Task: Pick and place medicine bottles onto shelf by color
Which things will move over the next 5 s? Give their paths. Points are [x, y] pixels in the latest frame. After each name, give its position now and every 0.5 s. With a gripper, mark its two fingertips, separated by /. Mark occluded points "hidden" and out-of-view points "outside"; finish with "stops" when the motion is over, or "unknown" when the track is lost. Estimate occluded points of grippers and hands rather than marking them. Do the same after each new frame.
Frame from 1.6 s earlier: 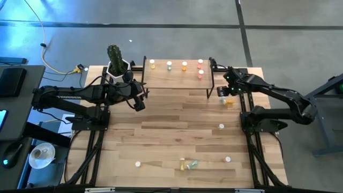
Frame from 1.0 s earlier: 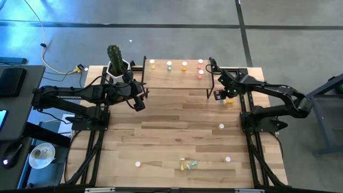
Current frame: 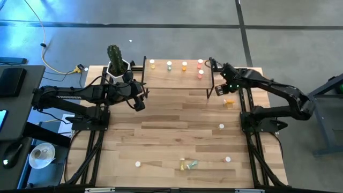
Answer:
teal medicine bottle with white cap: hidden hidden [198, 80] [184, 88] [170, 96] [167, 97] [167, 97] [167, 97] [165, 91] [162, 83] [161, 82]
robot's left gripper: [146, 84]/[149, 91] [148, 88]/[150, 95] [150, 90]/[152, 98] [159, 94]/[160, 102] [163, 95]/[164, 102] [165, 97]/[165, 103] [165, 98]/[165, 102] [165, 98]/[165, 102] [168, 93]/[168, 97] [163, 84]/[164, 87] [162, 82]/[163, 86]
robot's right gripper: [223, 90]/[226, 89] [222, 69]/[226, 68] [199, 82]/[201, 80] [177, 96]/[178, 94] [169, 99]/[170, 96] [168, 98]/[169, 95] [168, 98]/[169, 95] [167, 99]/[169, 95] [169, 85]/[171, 78] [167, 79]/[169, 72] [160, 72]/[161, 64]

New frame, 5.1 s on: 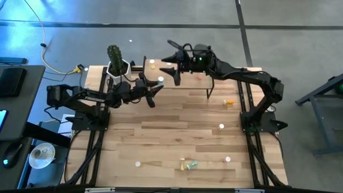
teal medicine bottle with white cap: [160, 81] [161, 80] [161, 78] [161, 79] [162, 79] [162, 79] [164, 76] [168, 69] [167, 72] [170, 77] [176, 86]
robot's left gripper: [162, 82]/[164, 85] [163, 79]/[164, 82] [163, 79]/[164, 82] [163, 79]/[164, 82] [163, 80]/[164, 83] [163, 80]/[165, 83] [162, 79]/[164, 86] [155, 79]/[158, 86] [152, 79]/[155, 85] stops
robot's right gripper: [160, 69]/[161, 61] [160, 71]/[162, 63] [161, 77]/[161, 70] [160, 81]/[161, 74] [161, 79]/[161, 76] [161, 80]/[161, 76] [164, 74]/[164, 71] [168, 68]/[169, 64] [165, 74]/[166, 71] [169, 79]/[170, 76] [175, 89]/[175, 86]

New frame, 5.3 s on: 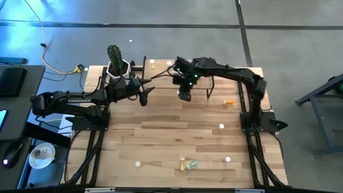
teal medicine bottle with white cap: [180, 92] [174, 81] [170, 72] stops
robot's left gripper: [152, 81]/[155, 87] [152, 80]/[155, 86] [152, 80]/[155, 86] [152, 80]/[155, 86] [152, 80]/[155, 86] [152, 80]/[155, 86] [152, 81]/[155, 87] [152, 81]/[155, 87] [152, 81]/[155, 88] [153, 84]/[156, 90] [155, 88]/[157, 95]
robot's right gripper: [179, 96]/[179, 92] [171, 81]/[172, 77] [167, 73]/[168, 70] [167, 74]/[168, 71] [168, 75]/[169, 71] [168, 75]/[169, 71] [169, 80]/[170, 75] [174, 88]/[175, 83] [185, 91]/[186, 85] [196, 100]/[199, 95] [206, 110]/[210, 105]

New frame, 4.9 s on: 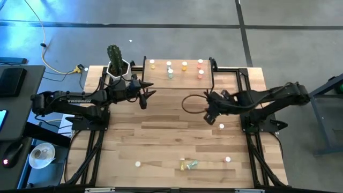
orange medicine bottle with white cap: [138, 164] [138, 164] [138, 164] [138, 164] [138, 164] [138, 164] [138, 164] [139, 163] [140, 160] [145, 157] [158, 143]
robot's left gripper: [154, 85]/[156, 91] [154, 107]/[154, 114] [149, 131]/[146, 138] [134, 146]/[131, 153] [130, 149]/[129, 157] [134, 160]/[132, 168] [138, 162]/[137, 170] [141, 159]/[141, 166] [144, 159]/[144, 163] [149, 157]/[149, 161] [161, 143]/[161, 146]
robot's right gripper: [205, 109]/[209, 104] [204, 111]/[208, 106] [198, 111]/[202, 107] [197, 112]/[200, 107] [196, 112]/[199, 107] [196, 113]/[199, 109] [196, 113]/[199, 109] [195, 115]/[198, 110] [195, 115]/[198, 110] [191, 119]/[193, 114] [184, 122]/[185, 114]

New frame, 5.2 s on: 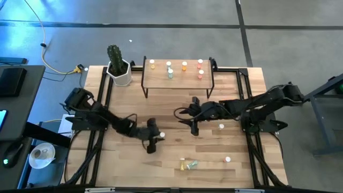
orange medicine bottle with white cap: [162, 136] [167, 124] [171, 114] [174, 106] [175, 105] hidden hidden hidden hidden [181, 90] [188, 72]
robot's left gripper: [164, 136]/[164, 140] [168, 124]/[168, 127] [173, 114]/[173, 117] [175, 104]/[175, 107] [177, 102]/[177, 105] [177, 102]/[178, 105] [178, 102]/[179, 105] [178, 101]/[179, 105] [178, 100]/[179, 105] [171, 94]/[172, 100] [164, 89]/[166, 95]
robot's right gripper: [179, 121]/[179, 114] [171, 121]/[170, 114] [170, 113]/[170, 105] [173, 108]/[173, 101] [175, 106]/[175, 99] [175, 106]/[175, 99] [175, 105]/[175, 100] [175, 104]/[176, 101] [176, 103]/[176, 100] [177, 92]/[178, 88] [183, 71]/[185, 67]

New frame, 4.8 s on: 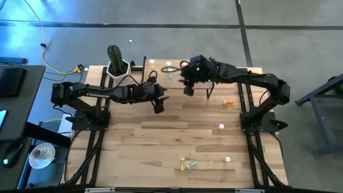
orange medicine bottle with white cap: [182, 80] [195, 65] [193, 68] [187, 71] [185, 74] stops
robot's left gripper: [167, 90]/[169, 96] [160, 86]/[163, 92] [161, 87]/[163, 92] [160, 87]/[163, 92] [160, 87]/[163, 92] [160, 87]/[163, 92] [160, 87]/[163, 92] [160, 87]/[163, 92] [160, 87]/[163, 93] [160, 88]/[162, 93] [158, 91]/[160, 97]
robot's right gripper: [179, 80]/[180, 76] [195, 63]/[197, 59] [188, 72]/[190, 68] [183, 72]/[185, 69] [182, 75]/[184, 72] [183, 75]/[184, 72] [183, 76]/[185, 72] [183, 74]/[186, 71] [183, 72]/[185, 68] [189, 81]/[191, 77] [195, 98]/[197, 94]

